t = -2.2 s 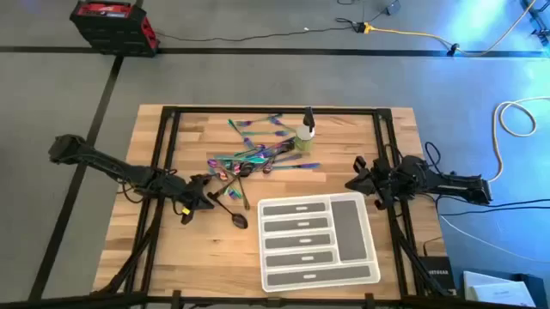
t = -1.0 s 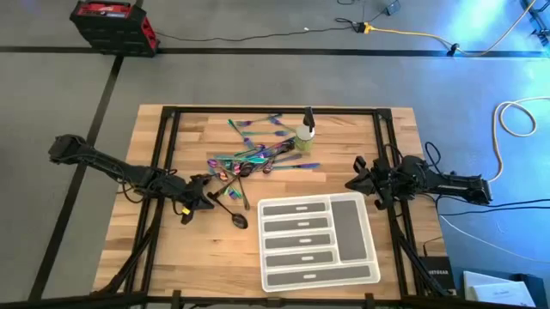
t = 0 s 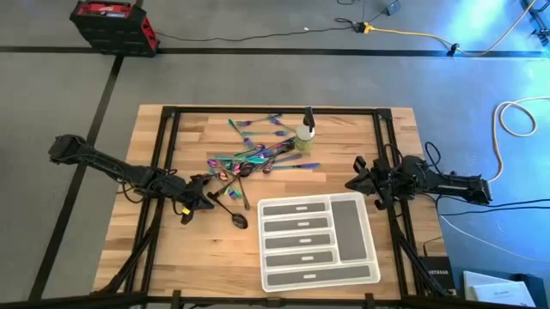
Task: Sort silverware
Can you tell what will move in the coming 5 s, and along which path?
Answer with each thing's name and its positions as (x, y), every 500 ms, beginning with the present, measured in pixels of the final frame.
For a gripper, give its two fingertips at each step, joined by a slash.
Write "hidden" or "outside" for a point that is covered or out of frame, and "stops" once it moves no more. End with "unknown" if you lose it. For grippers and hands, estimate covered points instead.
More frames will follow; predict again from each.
robot's left gripper: (214, 207)/(214, 207) (214, 207)/(214, 207) (214, 207)/(214, 207) (214, 207)/(214, 207) (214, 207)/(214, 207) (214, 207)/(214, 207) (214, 207)/(214, 207) (214, 207)/(214, 207) (214, 207)/(214, 207) (215, 206)/(215, 206) (223, 191)/(223, 191)

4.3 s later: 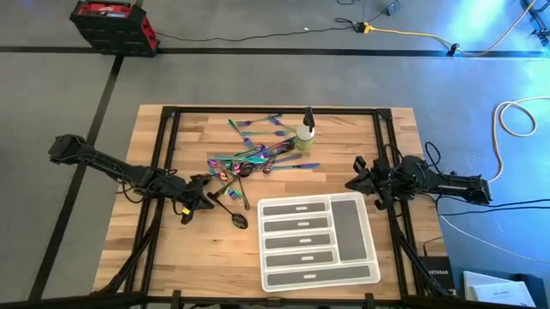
robot's left gripper: (214, 207)/(214, 207) (221, 202)/(221, 202) (221, 180)/(221, 180) (224, 189)/(224, 189) (219, 192)/(219, 192) (218, 192)/(218, 192) (218, 192)/(218, 192) (218, 192)/(218, 192) (219, 192)/(219, 192) (224, 191)/(224, 191) (222, 182)/(222, 182)
robot's right gripper: (345, 186)/(345, 186) (345, 186)/(345, 186) (344, 178)/(344, 178) (342, 180)/(342, 180) (342, 180)/(342, 180) (341, 181)/(341, 181) (341, 181)/(341, 181) (341, 181)/(341, 181) (341, 181)/(341, 181) (341, 181)/(341, 181) (341, 174)/(341, 174)

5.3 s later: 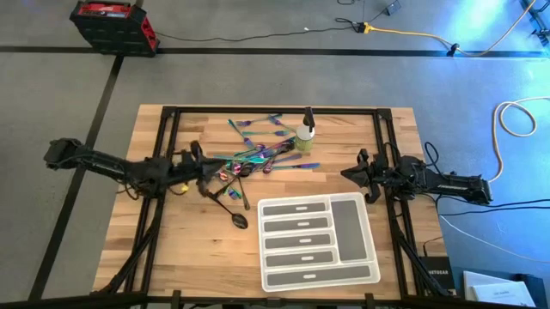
robot's left gripper: (229, 161)/(229, 161) (266, 136)/(267, 139) (291, 117)/(291, 123) (307, 102)/(303, 115) (311, 108)/(306, 119) stops
robot's right gripper: (341, 174)/(341, 174) (340, 172)/(340, 172) (340, 175)/(340, 175) (339, 177)/(339, 177) (338, 171)/(338, 171) (339, 159)/(339, 159) (333, 152)/(333, 152) (314, 134)/(319, 127) (305, 131)/(312, 122) (310, 124)/(318, 117) (314, 120)/(323, 113)

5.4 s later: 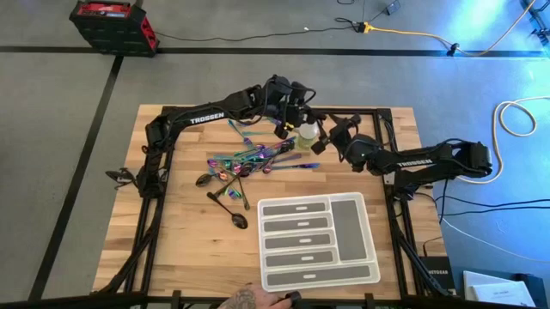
spray bottle: (308, 131) (308, 131) (308, 131) (308, 131) (308, 131) (308, 131) (308, 131) (307, 127) (295, 115) (265, 102) (228, 101)
robot's left gripper: (311, 109)/(306, 121) (315, 104)/(313, 117) (314, 100)/(312, 113) (314, 99)/(313, 111) (314, 106)/(312, 118) (316, 112)/(314, 122) (315, 114)/(315, 118) (315, 108)/(315, 112) (307, 94)/(306, 98) (272, 77)/(272, 81) (228, 74)/(229, 78)
robot's right gripper: (317, 118)/(326, 112) (318, 118)/(327, 112) (317, 119)/(326, 112) (316, 120)/(325, 113) (316, 120)/(325, 113) (315, 121)/(324, 114) (315, 121)/(324, 114) (317, 119)/(326, 112) (326, 119)/(335, 113) (321, 128)/(329, 120) (315, 137)/(322, 128)

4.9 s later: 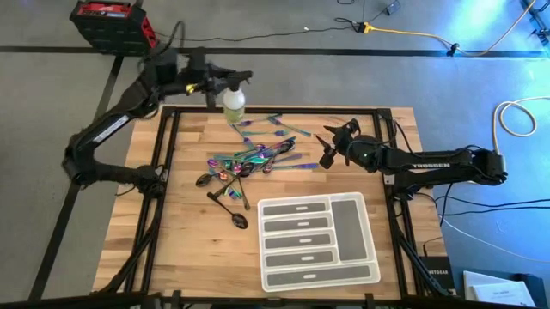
spray bottle: (234, 100) (213, 106) (202, 111) stops
white and gray cutlery tray: (316, 241) (316, 241) (316, 241) (316, 241) (316, 241) (316, 241) (316, 241) (315, 240) (312, 231) (313, 224) (313, 223)
robot's left gripper: (235, 73)/(236, 77) (198, 79)/(202, 80) (190, 89)/(194, 90) (190, 92)/(197, 93) (188, 83)/(203, 87) (197, 76)/(209, 86) (233, 125)/(233, 142) (244, 161)/(242, 177) (243, 159)/(243, 176) stops
robot's right gripper: (316, 136)/(323, 127) (314, 140)/(320, 131) (314, 142)/(320, 133) (310, 147)/(315, 139) (306, 156)/(310, 147) (307, 187)/(305, 177) (310, 199)/(308, 190) (303, 200)/(302, 191) (297, 186)/(297, 181) (298, 184)/(298, 180) (282, 174)/(282, 169)

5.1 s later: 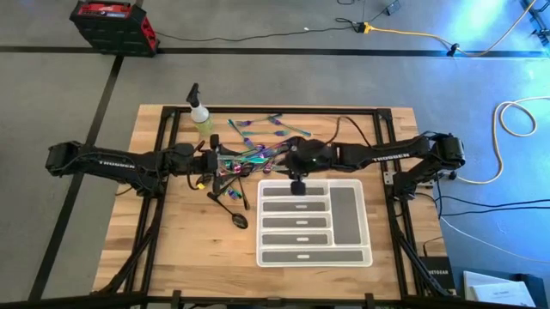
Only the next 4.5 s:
robot's left gripper: (243, 156)/(244, 173) (243, 154)/(244, 171) (248, 160)/(250, 175) (237, 165)/(241, 179) (233, 166)/(240, 178) (233, 166)/(241, 177) (231, 167)/(238, 176) (234, 174)/(236, 176) (235, 176)/(235, 176) (239, 167)/(239, 167)
robot's right gripper: (275, 172)/(275, 167) (268, 164)/(268, 159) (273, 176)/(273, 171) (275, 183)/(274, 179) (276, 177)/(276, 173) (276, 175)/(276, 170) (276, 172)/(276, 167) (276, 172)/(276, 167) (275, 169)/(275, 164) (281, 154)/(282, 149)

